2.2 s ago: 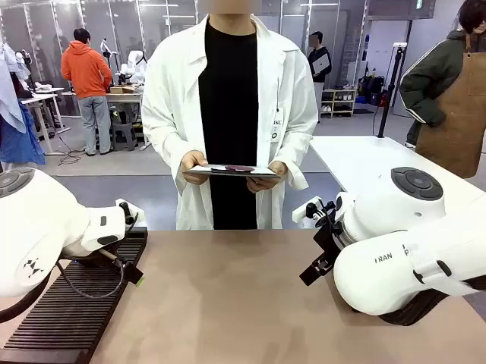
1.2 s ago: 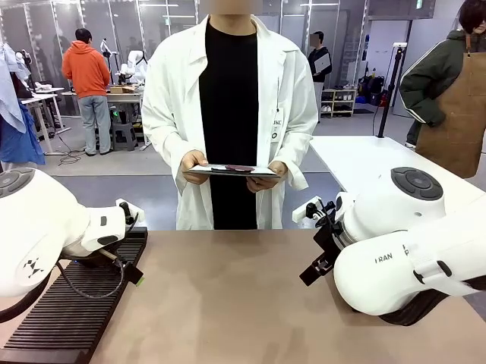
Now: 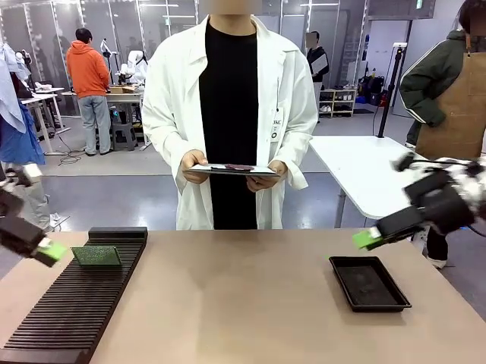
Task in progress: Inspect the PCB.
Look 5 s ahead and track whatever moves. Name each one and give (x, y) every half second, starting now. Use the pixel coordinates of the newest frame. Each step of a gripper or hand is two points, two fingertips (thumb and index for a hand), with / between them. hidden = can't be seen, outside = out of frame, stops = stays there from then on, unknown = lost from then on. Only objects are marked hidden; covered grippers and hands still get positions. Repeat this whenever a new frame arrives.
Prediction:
robot's left gripper: (67, 257)/(60, 262) outside outside outside outside outside (69, 245)/(63, 218) (72, 255)/(70, 226) (73, 257)/(76, 226) (71, 252)/(84, 223) (72, 260)/(87, 232)
robot's right gripper: (362, 248)/(352, 246) (452, 256)/(462, 238) outside outside stops

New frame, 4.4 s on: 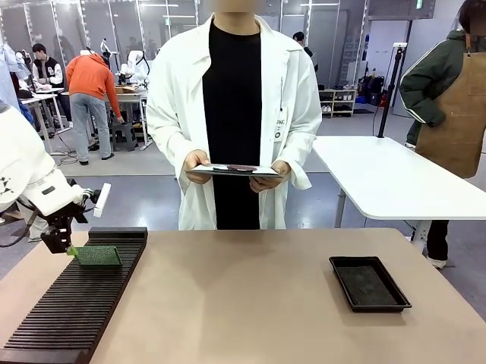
green circuit board: (96, 256) (96, 256) (96, 256) (96, 256) (96, 255) (90, 239) (90, 227) (99, 224) (108, 221) (122, 205) (136, 189)
hand on the right: (273, 167)/(255, 178) (272, 168)/(255, 179) (272, 169)/(255, 180) (271, 170)/(254, 181) (271, 169)/(254, 181) (270, 169)/(254, 181) (268, 167)/(253, 181) (263, 164)/(253, 182) (259, 161)/(252, 182) stops
robot's left gripper: (72, 253)/(84, 223) (72, 258)/(87, 230) (75, 262)/(89, 236) (86, 256)/(86, 256) (85, 262)/(89, 256) (82, 254)/(83, 253) (68, 238)/(68, 238) (98, 237)/(98, 237) (113, 237)/(113, 237) (118, 234)/(118, 234) (139, 198)/(139, 199)

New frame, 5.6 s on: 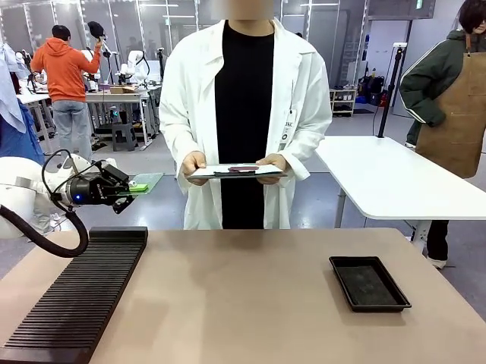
green circuit board: (141, 185) (141, 185) (141, 185) (141, 185) (141, 184) (141, 184) (142, 184) (147, 181) (167, 164) (202, 147) (231, 135)
black clipboard with paper: (237, 171) (240, 169) (246, 166) (251, 163) (256, 160) (251, 167) (243, 177) (248, 183) (247, 184) (245, 182) (241, 176)
dark red pen: (244, 168) (247, 167) (251, 163) (257, 159) (265, 156) (258, 164) (252, 175) (256, 183) (254, 184) (251, 182) (249, 175)
hand on the left: (203, 166)/(207, 178) (203, 165)/(208, 176) (181, 167)/(192, 177) (144, 174)/(159, 182) (141, 174)/(152, 178) (141, 175)/(152, 178) (142, 174)/(153, 177) (147, 170)/(156, 174) (166, 155)/(172, 166) (195, 137)/(196, 148) (216, 128)/(218, 136)
hand on the right: (257, 162)/(257, 177) (261, 161)/(260, 175) (265, 159)/(262, 172) (266, 156)/(261, 167) (264, 155)/(257, 164) (261, 159)/(259, 174) (263, 165)/(264, 183) (268, 169)/(271, 183) (268, 170)/(271, 183) (266, 168)/(269, 182) (263, 165)/(266, 181)
robot's left gripper: (147, 189)/(147, 190) (147, 189)/(147, 190) (147, 189)/(147, 190) (147, 189)/(147, 190) (147, 189)/(147, 190) (147, 189)/(147, 190) (146, 185)/(148, 194) (137, 176)/(145, 204) stops

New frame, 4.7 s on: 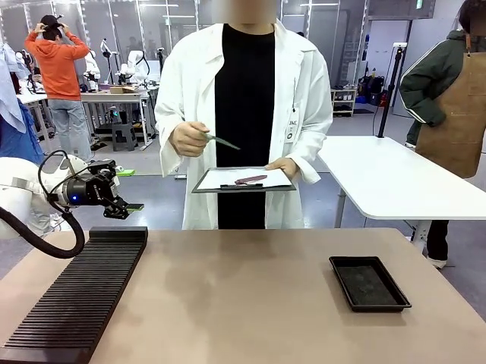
green circuit board: (219, 140) (238, 132) (241, 136) (245, 140) (243, 140) (243, 140) (256, 131) (276, 116) (287, 111) (301, 124) (307, 163)
black clipboard with paper: (244, 180) (239, 173) (242, 176) (245, 179) (243, 177) (246, 176) (258, 177) (274, 177) (278, 178) (282, 181) (275, 186)
dark red pen: (251, 180) (248, 172) (249, 176) (251, 180) (250, 178) (252, 177) (265, 179) (281, 177) (289, 177) (293, 180) (276, 186)
hand on the left: (208, 130)/(207, 139) (222, 126)/(226, 134) (223, 128)/(227, 136) (224, 130)/(229, 139) (225, 133)/(231, 142) (227, 140)/(229, 148) (240, 137)/(243, 145) (262, 124)/(275, 132) (272, 124)/(281, 130) (282, 135)/(291, 140) (289, 164)/(288, 173)
hand on the right: (265, 167)/(268, 180) (262, 163)/(265, 181) (263, 165)/(266, 181) (264, 166)/(267, 180) (264, 165)/(267, 179) (266, 164)/(269, 179) (275, 166)/(279, 179) (286, 165)/(290, 178) (289, 166)/(291, 179) (288, 168)/(292, 181) (284, 167)/(287, 184)
robot's left gripper: (135, 175)/(143, 205) (135, 175)/(143, 205) (135, 175)/(143, 205) (135, 175)/(143, 205) (135, 175)/(143, 205) (126, 172)/(134, 203) (11, 190)/(25, 223) outside stops

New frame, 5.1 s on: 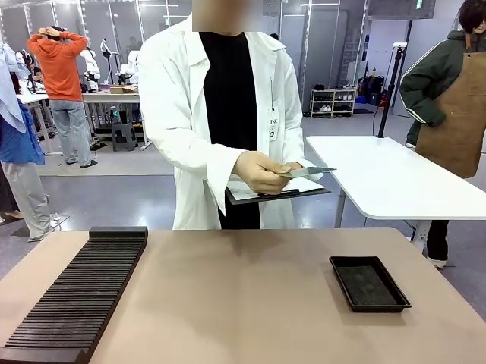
green circuit board: (308, 171) (305, 178) (307, 181) (308, 185) (311, 187) (312, 187) (311, 187) stops
black clipboard with paper: (273, 187) (273, 189) (279, 189) (283, 190) (286, 191) stops
dark red pen: (272, 187) (270, 189) (275, 189) (279, 190) (283, 191) stops
hand on the left: (290, 170)/(287, 180) (289, 174)/(286, 184) (292, 175)/(287, 187) (295, 177)/(288, 189) (298, 178)/(291, 190) stops
hand on the right: (283, 167)/(286, 184) (289, 171)/(288, 186) (294, 173)/(293, 187) (298, 175)/(297, 189) stops
robot's right gripper: outside outside (484, 286)/outside (425, 240)/(435, 204) (376, 219)/(380, 178) (333, 207)/(333, 166) (308, 200)/(308, 181) (299, 190)/(299, 188) (298, 195)/(298, 194) stops

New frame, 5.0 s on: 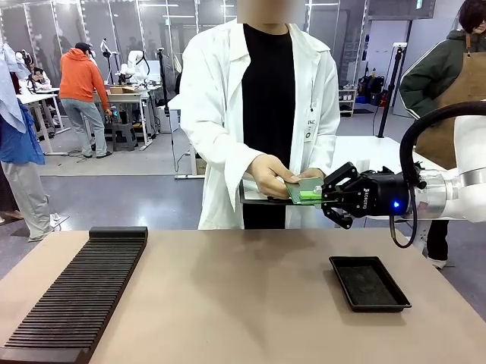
green circuit board: (310, 190) (310, 190) (310, 190) (310, 190) (310, 190) (310, 190) (322, 195) (351, 208) (377, 226) (377, 245) (375, 255)
black clipboard with paper: (288, 191) (287, 191) (281, 193) (270, 193) (267, 192) (268, 189) (261, 182) (244, 172) (221, 155) (210, 147) (206, 150)
dark red pen: (284, 191) (283, 191) (279, 193) (271, 193) (267, 191) (266, 189) (258, 182) (238, 169) (204, 146) (201, 119) (216, 127)
hand on the left: (298, 180)/(291, 192) (297, 177)/(291, 193) (289, 166)/(289, 197) (271, 160)/(284, 198) (262, 158)/(276, 190) (252, 156)/(263, 177) (245, 158)/(247, 171) (237, 158)/(232, 165) (211, 143)/(201, 148) (206, 118)/(204, 125) (221, 129)/(218, 137)
hand on the right: (300, 175)/(301, 190) (299, 175)/(300, 190) (291, 176)/(294, 191) (282, 176)/(284, 190) (280, 174)/(282, 189) (282, 173)/(284, 187) (282, 169)/(279, 182) (274, 162)/(266, 175) (262, 152)/(247, 166) (252, 146)/(232, 158) (248, 145)/(228, 158)
robot's right gripper: (299, 198)/(299, 197) (299, 198)/(299, 197) (299, 198)/(299, 197) (299, 198)/(299, 197) (299, 198)/(299, 197) (299, 198)/(299, 197) (300, 198)/(300, 197) (336, 213)/(336, 212) (374, 236)/(374, 235) (376, 257)/(375, 257) (370, 275)/(370, 275)

